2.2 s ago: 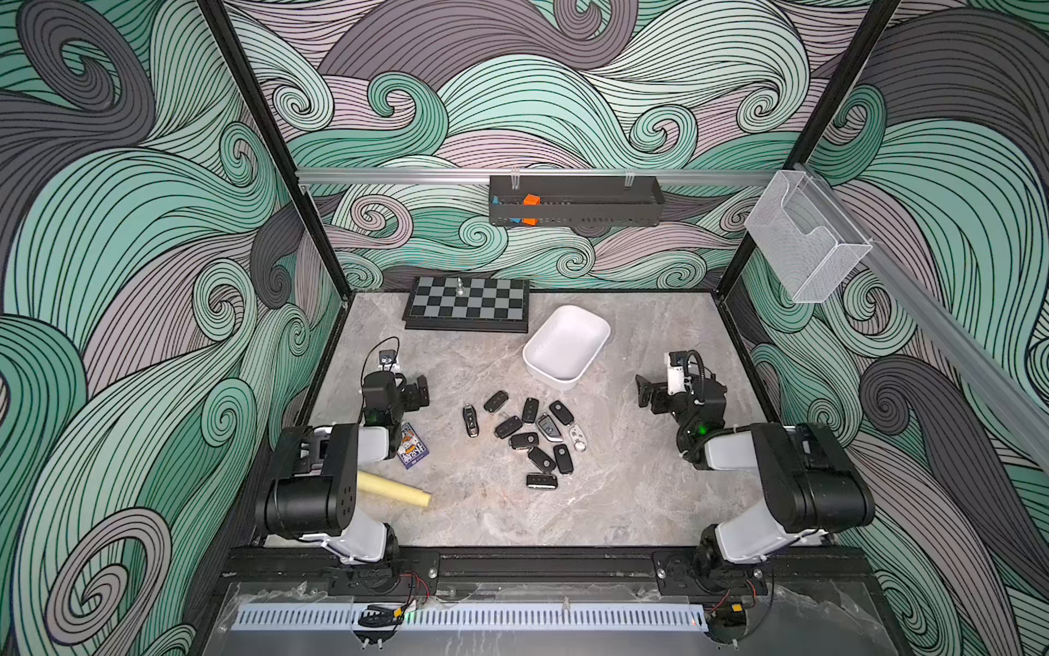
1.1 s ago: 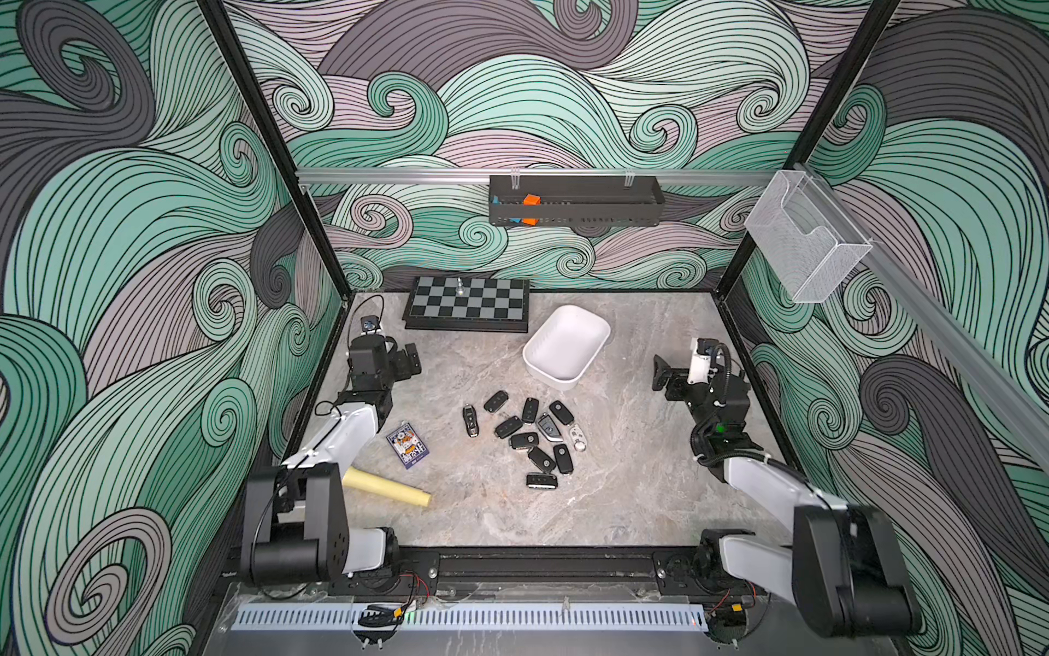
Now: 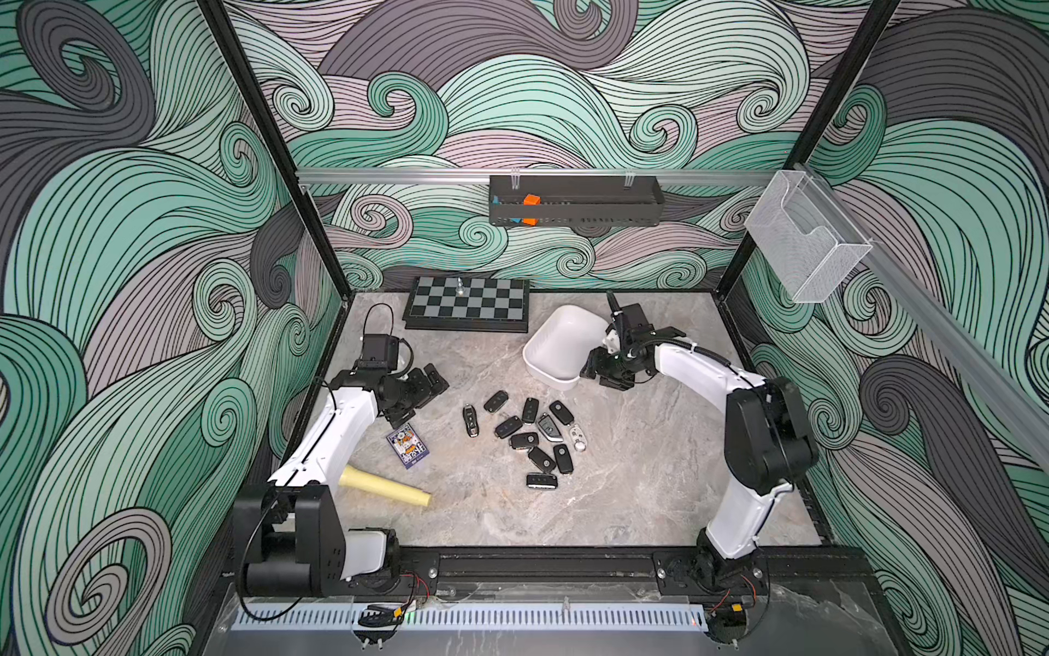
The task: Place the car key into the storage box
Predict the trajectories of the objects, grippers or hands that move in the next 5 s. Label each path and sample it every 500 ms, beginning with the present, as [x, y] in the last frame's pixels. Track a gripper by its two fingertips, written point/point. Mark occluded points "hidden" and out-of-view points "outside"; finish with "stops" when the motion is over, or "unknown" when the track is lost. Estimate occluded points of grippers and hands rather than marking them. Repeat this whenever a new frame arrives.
white storage box: [567, 344] [569, 347] [570, 349] [601, 365] [621, 390] [621, 390] [621, 388] [620, 384] stops
left gripper: [429, 400]/[446, 385] [427, 407]/[446, 392] [425, 413]/[446, 399] [432, 413]/[453, 399] [446, 413]/[465, 399] stops
right gripper: [592, 382]/[582, 372] [594, 380]/[586, 371] [597, 379]/[590, 371] [632, 389]/[626, 381] [652, 415]/[646, 407] [632, 426]/[622, 414] [594, 450]/[584, 435] [583, 449]/[573, 429] stops

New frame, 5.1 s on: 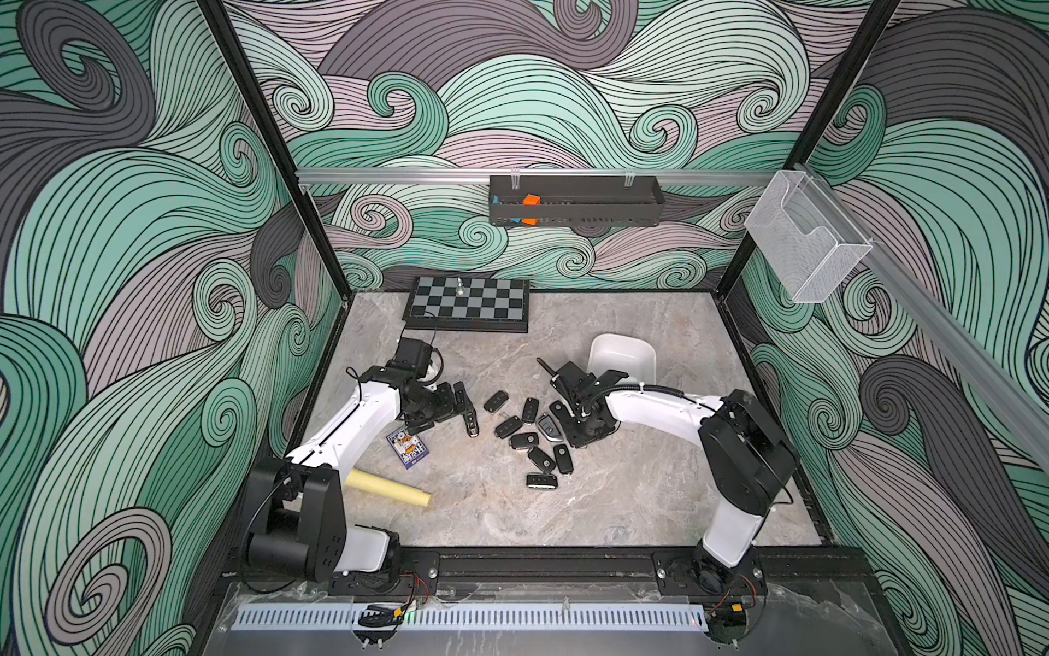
right gripper: [579, 446]/[569, 433] [588, 403]/[578, 391] [599, 374]/[590, 364] [606, 366]/[594, 358] [608, 364]/[594, 356] [612, 376]/[599, 367] [603, 418]/[590, 405] [581, 445]/[568, 432] [568, 458]/[553, 448] [569, 459]/[553, 453] [575, 464]/[559, 459]

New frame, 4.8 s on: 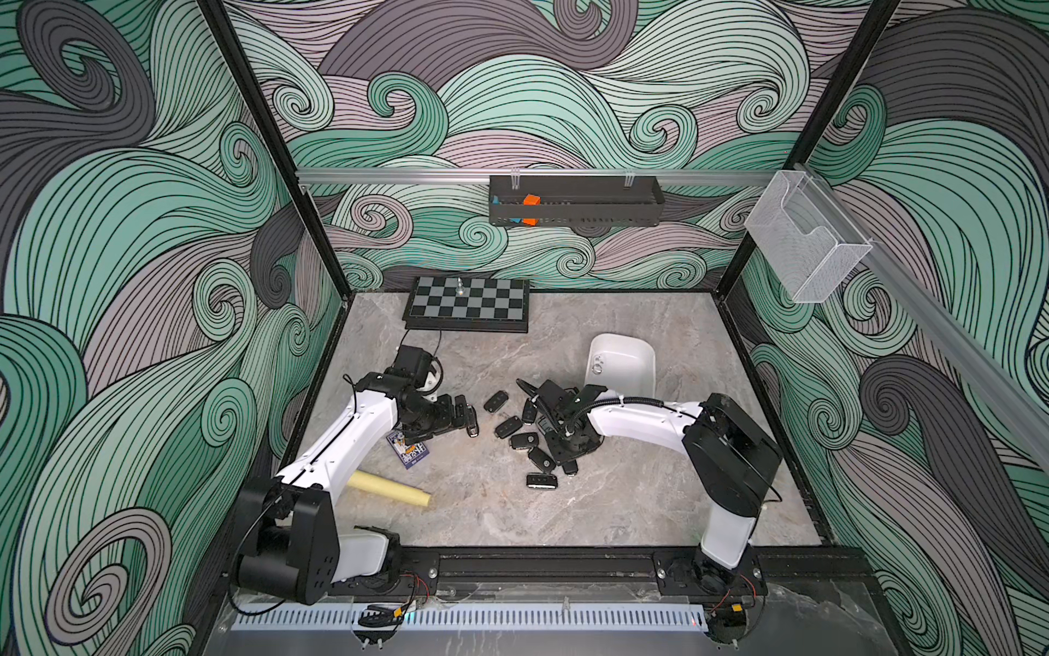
black car key: [567, 459] [572, 460] [568, 450] [580, 409] [604, 373] [614, 365] [613, 365] [613, 371] [613, 371] hidden [613, 371]
left gripper: [446, 433]/[465, 421] [446, 433]/[466, 421] [447, 433]/[468, 420] [454, 418]/[476, 405] [457, 405]/[482, 391] [457, 402]/[481, 389] [456, 403]/[480, 390] [455, 405]/[480, 392] [452, 415]/[476, 402] [449, 431]/[470, 418] [449, 430]/[470, 417]
right gripper: [572, 461]/[556, 456] [576, 466]/[562, 461] [573, 458]/[559, 451] [584, 420]/[571, 412] [608, 381]/[595, 373] [621, 368]/[608, 364] [620, 368]/[606, 362] [622, 367]/[604, 360] [619, 370]/[604, 359] [598, 415]/[585, 402] [566, 446]/[552, 433]

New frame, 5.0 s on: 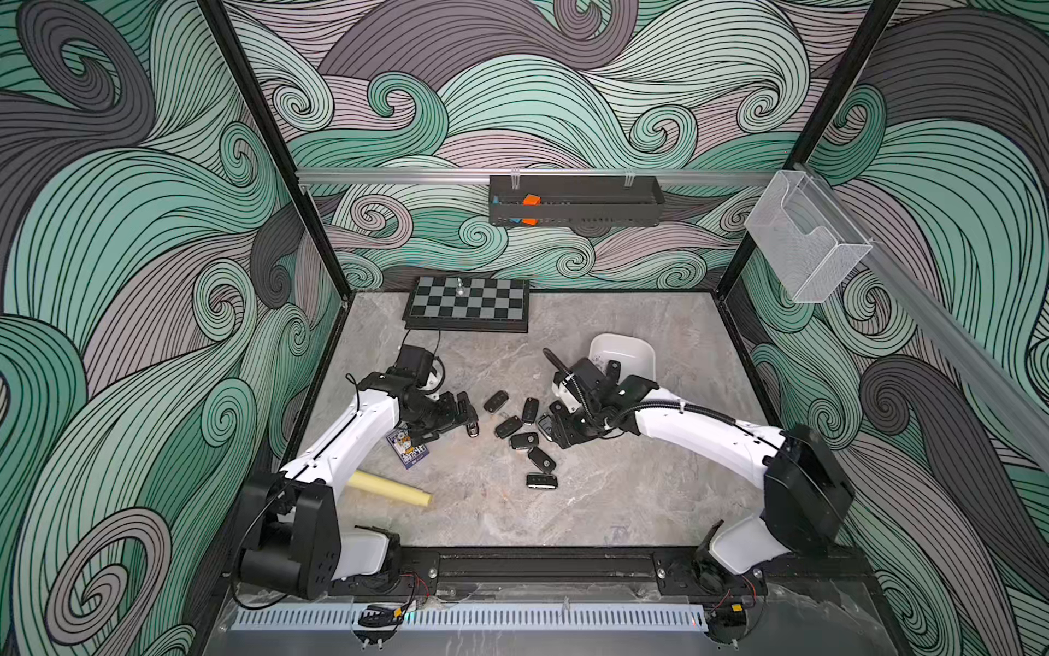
silver and black car key: [549, 426] [549, 426] [549, 426] [549, 426] [549, 426] [550, 423] [552, 408] [592, 379] [617, 369] [628, 369] [631, 371]
left gripper: [449, 430]/[470, 417] [446, 435]/[465, 421] [443, 436]/[464, 425] [442, 436]/[464, 425] [441, 436]/[462, 425] [442, 435]/[463, 423] [448, 426]/[469, 414] [456, 413]/[480, 400] [458, 405]/[483, 391] stops
right gripper: [566, 446]/[552, 433] [549, 438]/[531, 420] [551, 438]/[531, 421] [552, 435]/[535, 425] [552, 435]/[539, 426] [553, 432]/[540, 423] [555, 416]/[542, 405] [595, 387]/[582, 378] [620, 375]/[608, 367] [633, 373]/[619, 366] [637, 370]/[620, 363]

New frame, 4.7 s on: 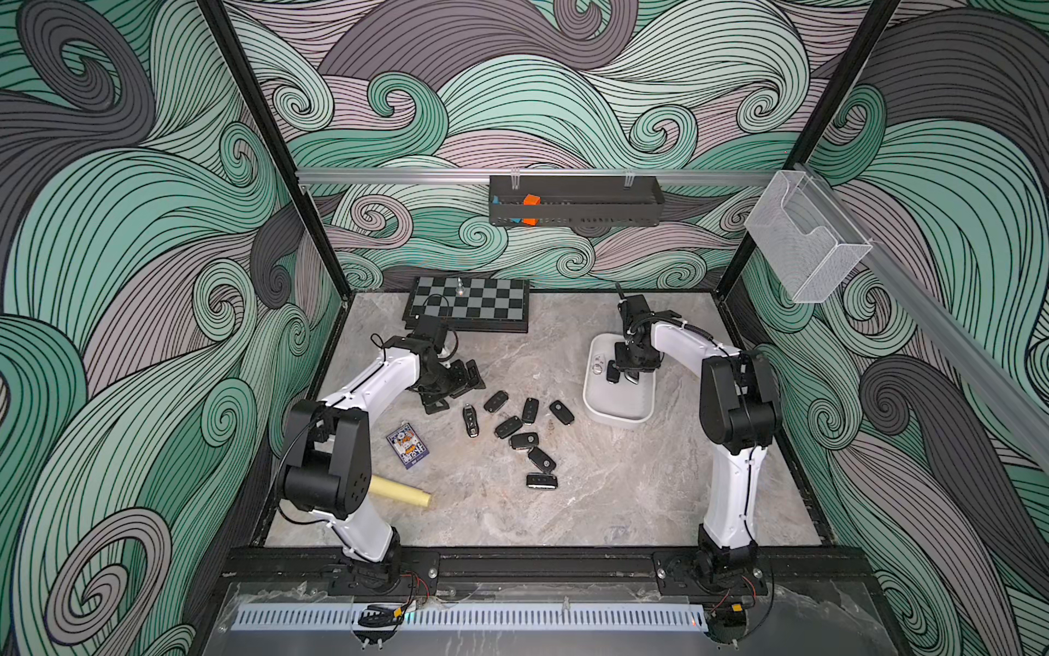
left gripper: [459, 399]/[483, 385] [459, 400]/[483, 387] [457, 411]/[481, 398] [455, 420]/[478, 407] [452, 421]/[475, 409] [451, 422]/[474, 411] [451, 423]/[474, 412] [451, 423]/[474, 412] [451, 422]/[474, 411] [453, 417]/[476, 405] [456, 409]/[480, 398]
right gripper: [636, 374]/[621, 367] [637, 368]/[619, 360] [618, 376]/[601, 367] [584, 398]/[570, 388] [566, 411]/[550, 401] [564, 415]/[546, 405] [564, 420]/[548, 411] [563, 421]/[549, 413] [559, 420]/[546, 410] [567, 416]/[554, 406] [583, 412]/[570, 402]

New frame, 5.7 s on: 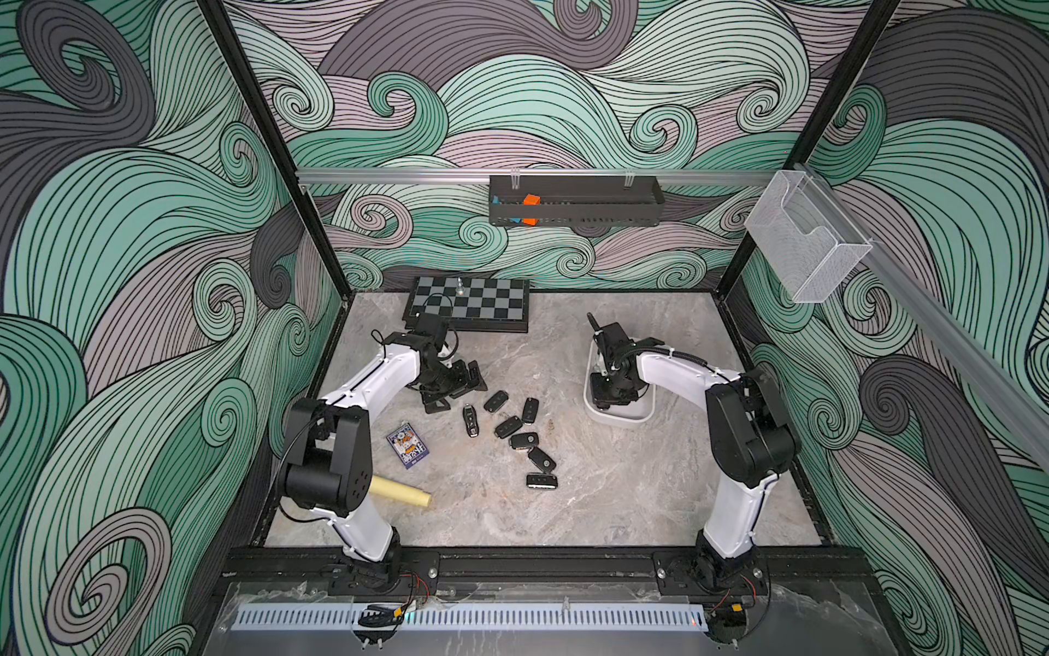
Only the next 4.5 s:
white storage box: [620, 379] [620, 379] [620, 379] [620, 379] [608, 380] [589, 383] stops
white car key: hidden hidden [598, 366] [598, 366] [585, 369] [566, 373] stops
black car key: hidden hidden [613, 371] [613, 371] [600, 372] [580, 376] stops
silver and black car key: hidden hidden hidden [631, 372] [616, 372] [597, 374] stops
black car key: [600, 397] [595, 399] [595, 399] [595, 399] [587, 403] [569, 409] stops
left gripper: [461, 399]/[485, 387] [459, 403]/[483, 392] [457, 407]/[482, 395] [457, 408]/[482, 397] [452, 410]/[477, 399] [450, 418]/[473, 408] [452, 420]/[475, 410] [458, 422]/[482, 414] stops
right gripper: [606, 407]/[593, 397] [605, 407]/[588, 399] [621, 389]/[608, 376] [646, 412]/[636, 403] [641, 410]/[631, 403] [623, 411]/[613, 405] [619, 392]/[608, 379] [620, 417]/[602, 404] [618, 426]/[599, 412] [618, 426]/[598, 412]

